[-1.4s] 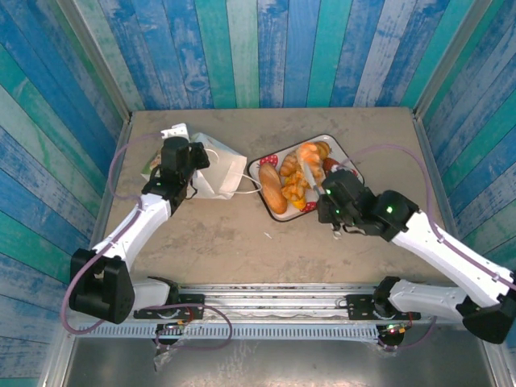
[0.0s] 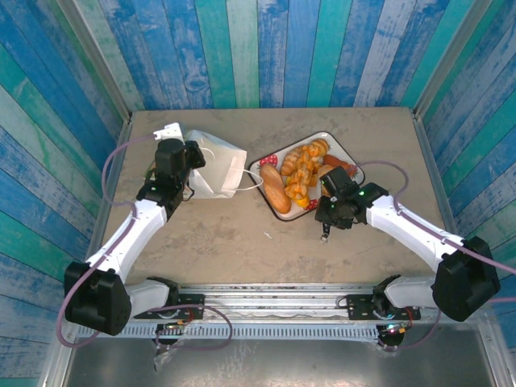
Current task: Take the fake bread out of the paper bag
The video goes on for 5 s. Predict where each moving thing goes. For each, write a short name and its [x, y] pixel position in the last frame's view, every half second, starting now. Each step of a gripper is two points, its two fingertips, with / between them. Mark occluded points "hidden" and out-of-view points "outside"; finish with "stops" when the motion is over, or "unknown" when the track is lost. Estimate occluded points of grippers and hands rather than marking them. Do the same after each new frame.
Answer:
white paper bag: [202, 166] [202, 166] [202, 166] [203, 165] [209, 161] [212, 157] [214, 155] stops
metal tongs: [327, 207] [326, 207] [329, 206] [337, 202] [355, 196] [361, 202] [363, 210] [366, 218] stops
robot's left gripper: [192, 142]/[192, 142] [191, 141]/[191, 141] [191, 141]/[191, 141] [190, 142]/[191, 142] [188, 138]/[188, 138] [183, 129]/[183, 129] [190, 130]/[191, 130] [189, 137]/[190, 133] [184, 141]/[193, 121] [184, 144]/[195, 123] [183, 149]/[197, 130]
robot's right gripper: [317, 215]/[329, 220] [315, 219]/[329, 224] [316, 219]/[330, 223] [321, 215]/[335, 220] [341, 202]/[352, 205] [365, 210]/[377, 212] [361, 221]/[372, 223] [357, 228]/[368, 231] stops

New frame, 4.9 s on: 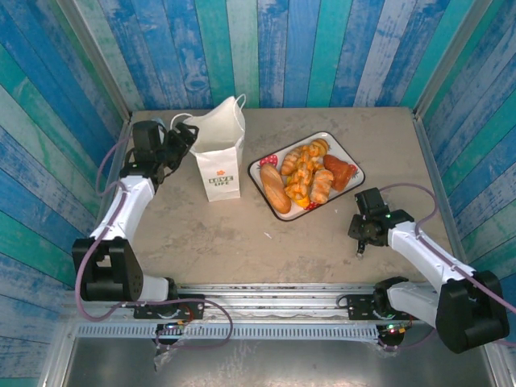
robot's left gripper: [184, 149]/[197, 129] [181, 145]/[196, 127] [179, 152]/[195, 136] [169, 155]/[185, 139] [135, 158]/[156, 142] [128, 184]/[148, 164] [139, 198]/[160, 181] [146, 190]/[171, 180] [155, 178]/[182, 174] [162, 173]/[188, 171] [162, 173]/[188, 171]
robot's right gripper: [356, 230]/[366, 234] [355, 229]/[365, 233] [353, 233]/[366, 238] [349, 223]/[369, 233] [356, 205]/[382, 219] [373, 194]/[403, 207] [375, 193]/[407, 202] [371, 187]/[402, 194] [361, 185]/[391, 188] [353, 183]/[383, 182] [340, 184]/[367, 177]

